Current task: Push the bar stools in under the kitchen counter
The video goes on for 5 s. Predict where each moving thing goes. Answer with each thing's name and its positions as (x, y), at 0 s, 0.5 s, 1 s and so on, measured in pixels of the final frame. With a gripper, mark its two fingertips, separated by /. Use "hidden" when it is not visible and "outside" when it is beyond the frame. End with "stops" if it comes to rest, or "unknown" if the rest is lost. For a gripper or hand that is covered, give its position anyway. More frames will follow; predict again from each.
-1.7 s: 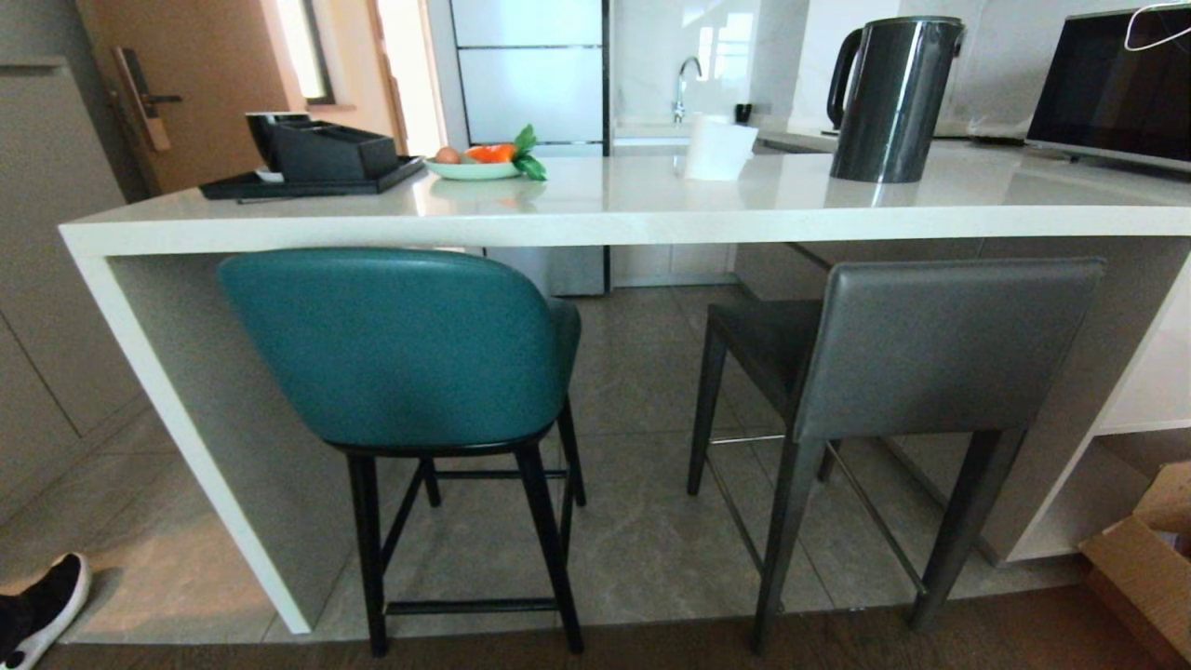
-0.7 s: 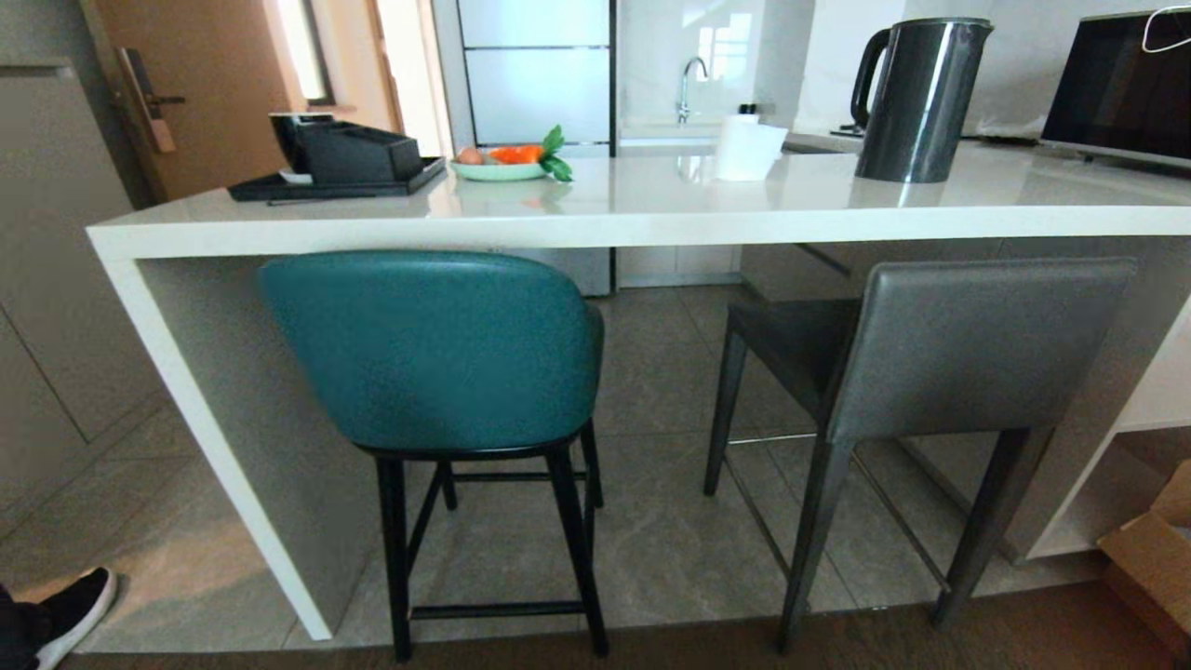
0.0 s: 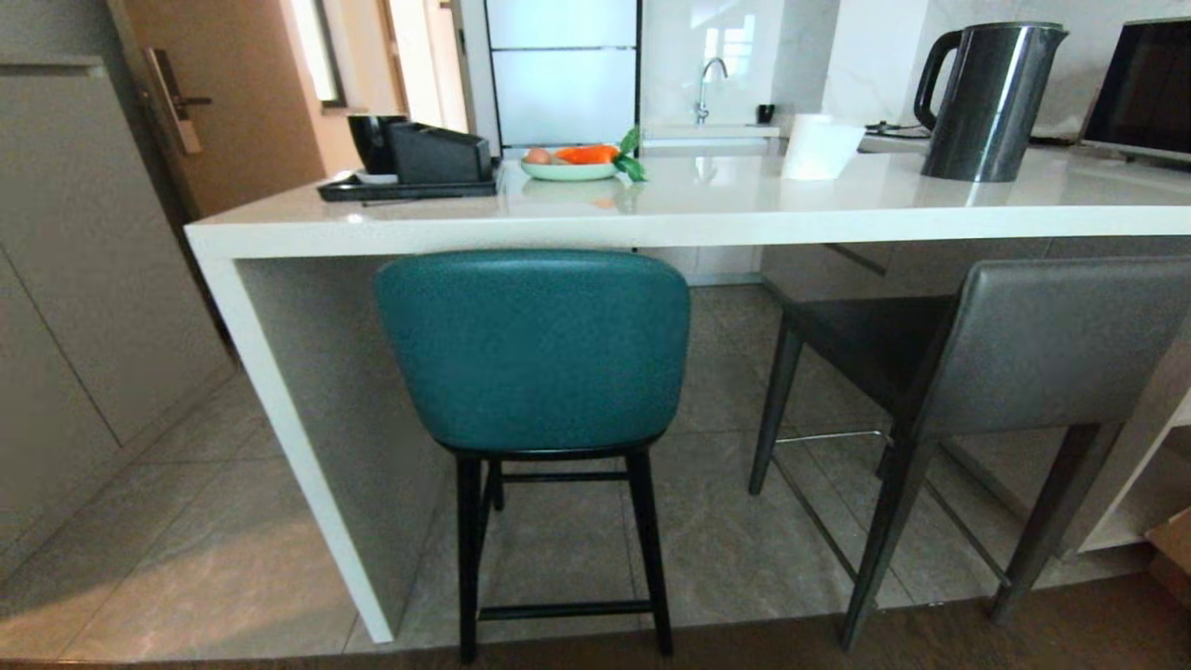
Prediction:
teal bar stool: (543, 409) (566, 417) (576, 448) (572, 507) (568, 546) stops
gray bar stool: (990, 404) (1009, 409) (1037, 438) (1067, 489) (1084, 521) stops
left gripper: outside outside outside outside outside outside (181, 508)/(188, 517) (242, 498)/(249, 507) (326, 484)/(332, 493) (358, 471)/(364, 480) (355, 465)/(361, 474)
right gripper: outside outside outside outside outside outside (1144, 555)/(1139, 566) (1080, 540)/(1075, 551) (992, 520)/(988, 531) (899, 472)/(894, 483) (819, 464)/(815, 476)

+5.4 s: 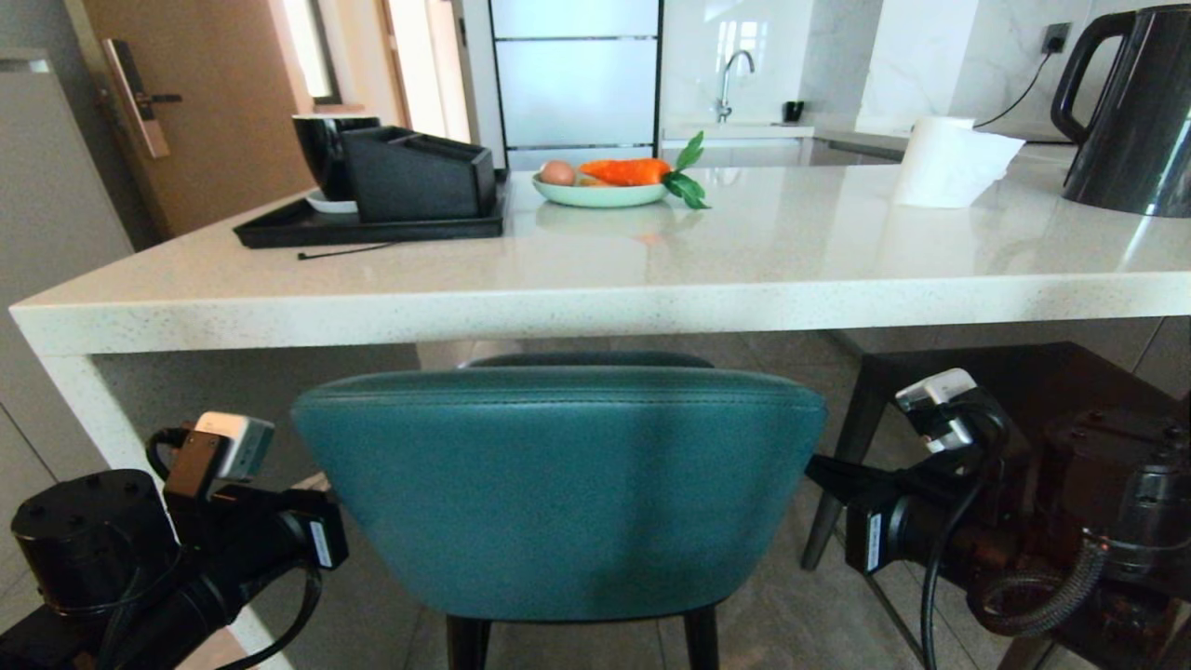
teal bar stool: (568, 551) (564, 548) (555, 545) (557, 542) (563, 534) (563, 530) (560, 532) (560, 528) (560, 542) (560, 553) (560, 559)
gray bar stool: (1087, 525) (1087, 525) (1087, 525) (1081, 512) (1062, 469) (1055, 456) (1053, 454) (1053, 454) (1053, 454) (1050, 450) (1024, 418)
left gripper: (355, 463)/(361, 473) (357, 465)/(362, 475) (354, 465)/(359, 475) (355, 467)/(361, 476) (355, 467)/(361, 476) (358, 466)/(364, 475) (361, 462)/(367, 471) (356, 443)/(362, 452) (337, 445)/(342, 454) (327, 464)/(333, 474) (324, 474)/(329, 483)
right gripper: (802, 456)/(798, 467) (775, 446)/(772, 457) (763, 443)/(759, 454) (763, 439)/(759, 450) (763, 437)/(759, 448) (756, 432)/(753, 443) (748, 424)/(744, 435) (745, 414)/(741, 425) (754, 423)/(750, 434) (759, 432)/(756, 443) (762, 438)/(759, 449)

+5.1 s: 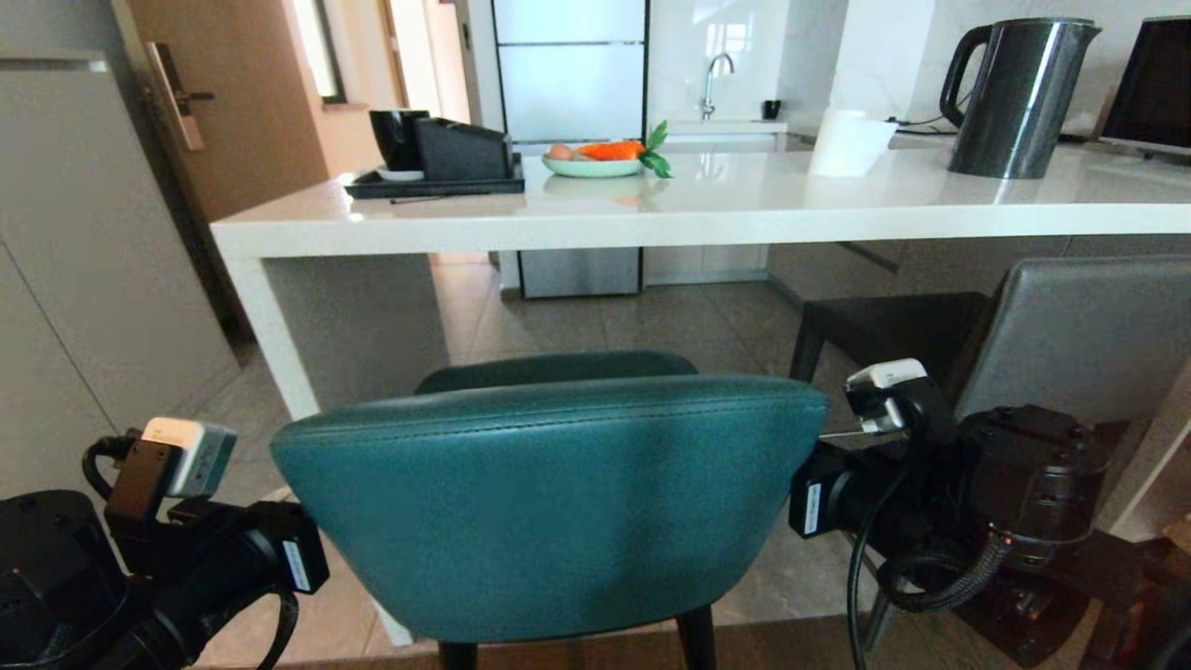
gray bar stool: (1014, 406) (962, 367) (929, 344) stops
left gripper: (324, 475)/(329, 484) (326, 473)/(331, 482) (326, 476)/(331, 486) (337, 469)/(342, 479) (346, 463)/(352, 473) (346, 462)/(352, 471) (346, 460)/(352, 469) (303, 467)/(309, 477) (220, 446)/(227, 455) (156, 432)/(166, 441) outside
right gripper: (763, 439)/(759, 450) (763, 438)/(759, 449) (765, 441)/(761, 452) (768, 440)/(764, 451) (771, 439)/(767, 450) (772, 437)/(769, 449) (774, 436)/(770, 447) (829, 432)/(825, 443) (935, 425)/(931, 436) (1037, 419)/(1031, 430) outside

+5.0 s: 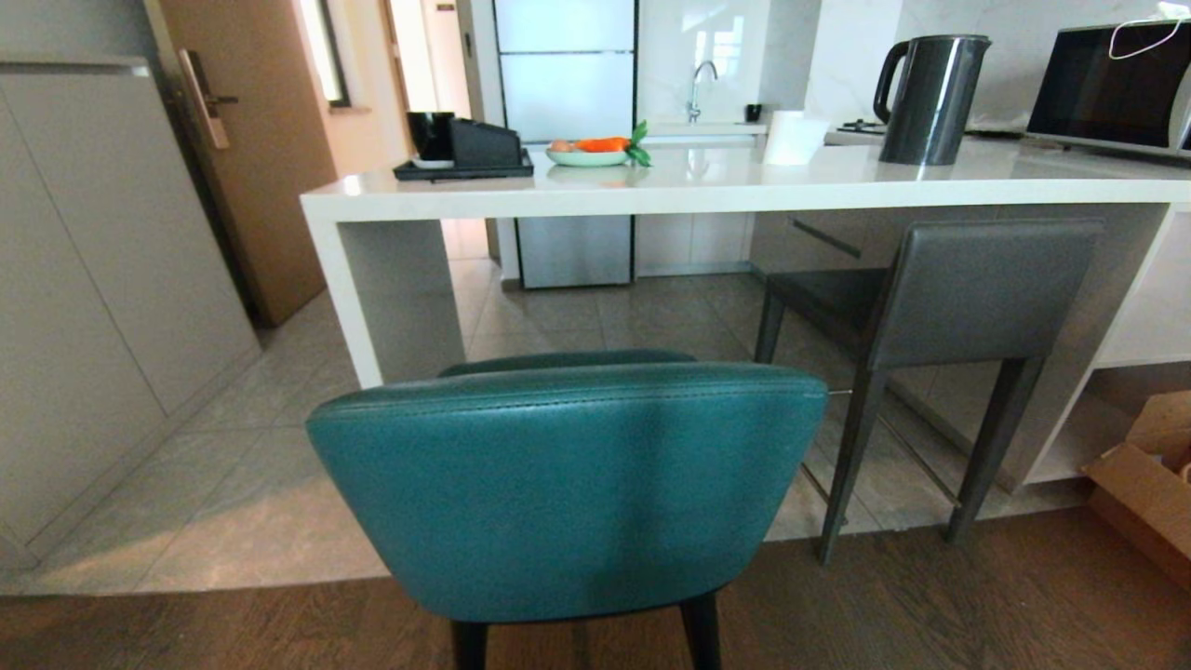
teal bar stool: (573, 551) (573, 551) (573, 551) (573, 551) (573, 551) (573, 551) (572, 550) (534, 548) (434, 547) (347, 546) (278, 543)
gray bar stool: (925, 344) (925, 344) (925, 344) (925, 344) (925, 344) (925, 344) (925, 344) (910, 345) (866, 349) (822, 351) (781, 353)

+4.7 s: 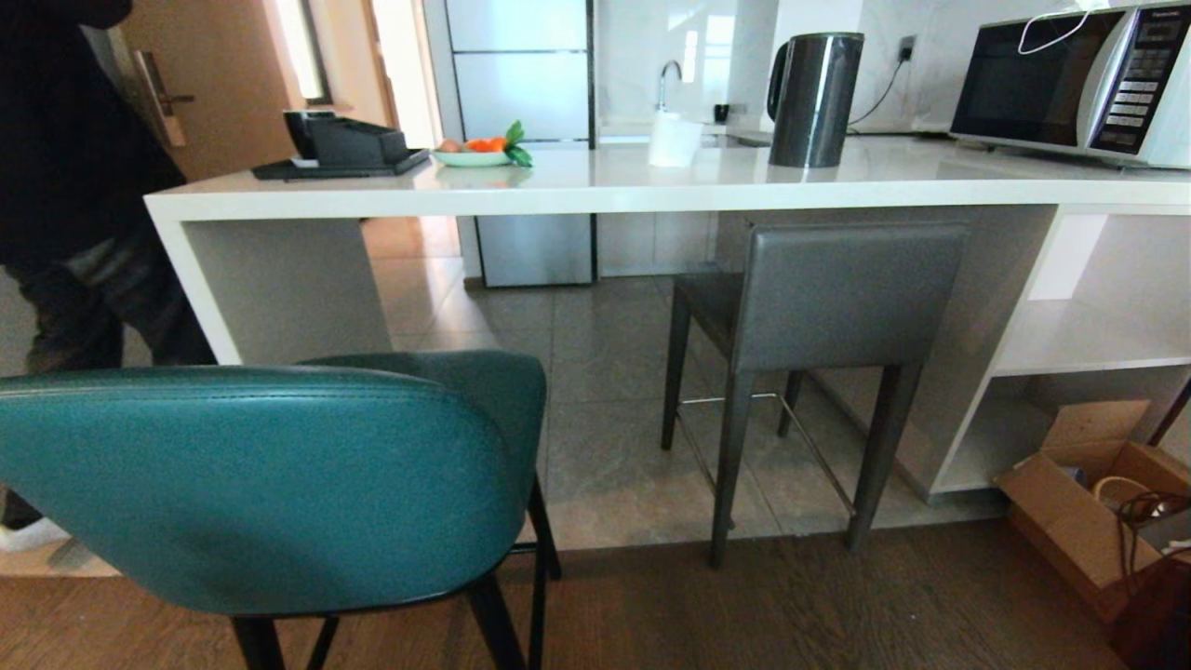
teal bar stool: (320, 545) (257, 542) (201, 538) (165, 537) (133, 537) (99, 540) (41, 584) (25, 606) (22, 623) (27, 634) (28, 636)
gray bar stool: (808, 352) (768, 354) (721, 355) (688, 358) (656, 360) (627, 366) (636, 396) (646, 435) (657, 483) (666, 524) (668, 532)

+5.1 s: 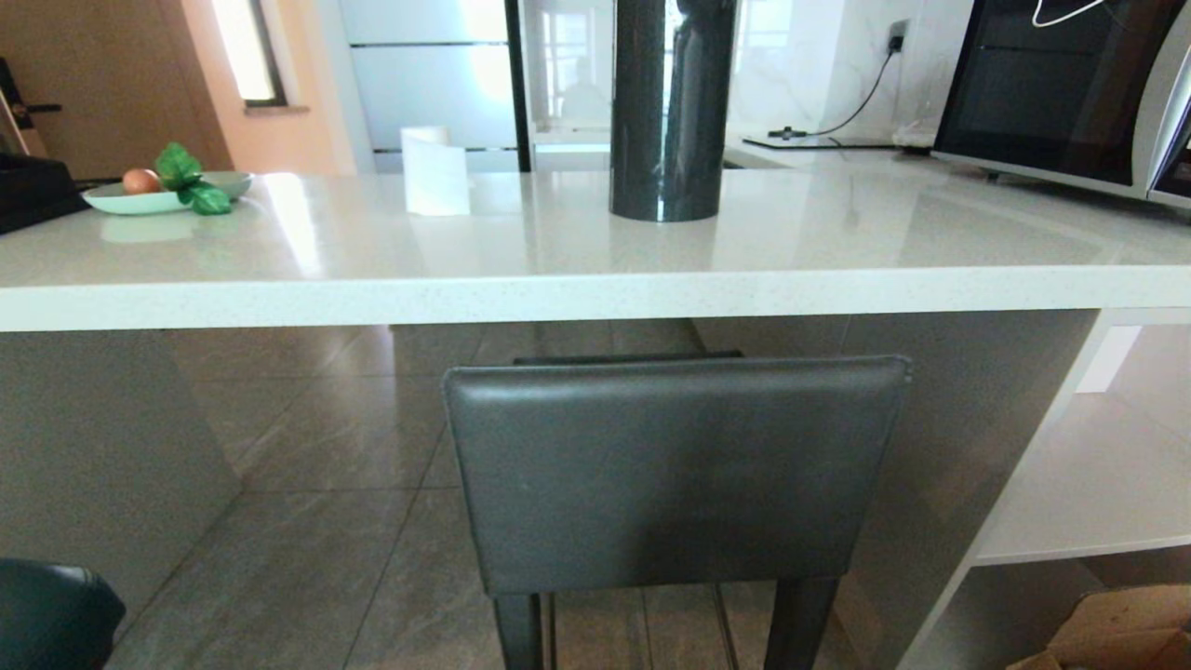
teal bar stool: (28, 636) (28, 636) (28, 636) (28, 636) (28, 636) hidden hidden hidden hidden hidden (42, 586)
left gripper: outside (56, 579)/(71, 592) (186, 538)/(199, 550) (325, 494)/(337, 504) (449, 455)/(459, 464) (470, 449)/(478, 458) (490, 442)/(498, 451) (481, 439)/(489, 449) stops
right gripper: outside outside outside outside (891, 430)/(887, 441) (874, 432)/(870, 443) (856, 433)/(853, 445) stops

